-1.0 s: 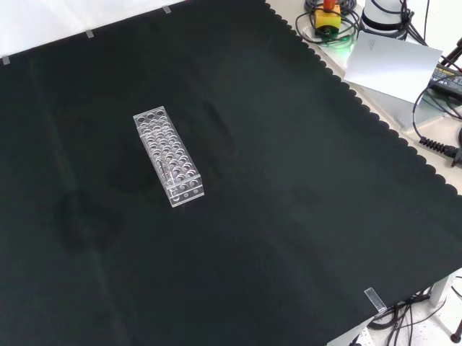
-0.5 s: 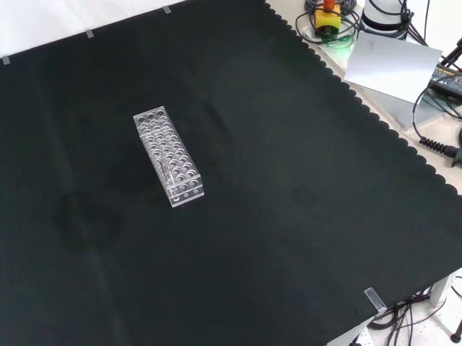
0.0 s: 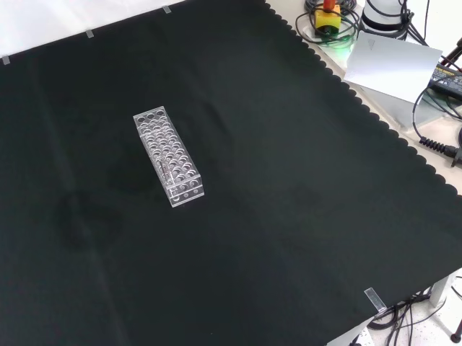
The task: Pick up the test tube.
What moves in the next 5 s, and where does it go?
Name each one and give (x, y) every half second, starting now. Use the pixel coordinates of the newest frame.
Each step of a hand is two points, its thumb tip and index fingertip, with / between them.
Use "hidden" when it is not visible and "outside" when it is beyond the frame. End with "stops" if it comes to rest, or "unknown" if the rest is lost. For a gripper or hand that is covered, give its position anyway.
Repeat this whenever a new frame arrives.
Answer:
white five-fingered robot hand: outside outside (213, 19)/(147, 9) (194, 56)/(131, 50) (178, 85)/(117, 84) (166, 108)/(109, 114) (167, 125)/(116, 135) (176, 137)/(129, 149) (183, 148)/(141, 162) (185, 154)/(149, 168) (187, 159)/(154, 172)

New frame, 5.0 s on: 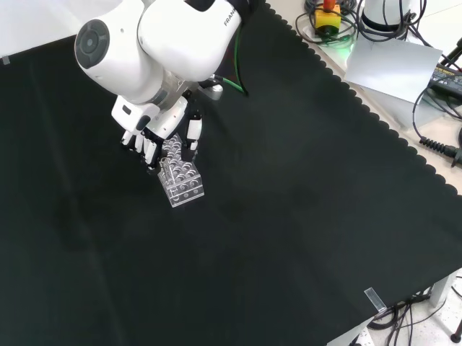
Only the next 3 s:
clear glass test tube: (169, 180) (171, 180) (172, 180) (171, 179) (165, 176) (157, 164) (152, 152)
white five-fingered robot hand: (187, 159)/(154, 172) (185, 164)/(157, 174) (181, 167)/(157, 174) (177, 166)/(158, 172) (170, 164)/(151, 169) (164, 153)/(144, 158) (156, 137)/(135, 142)

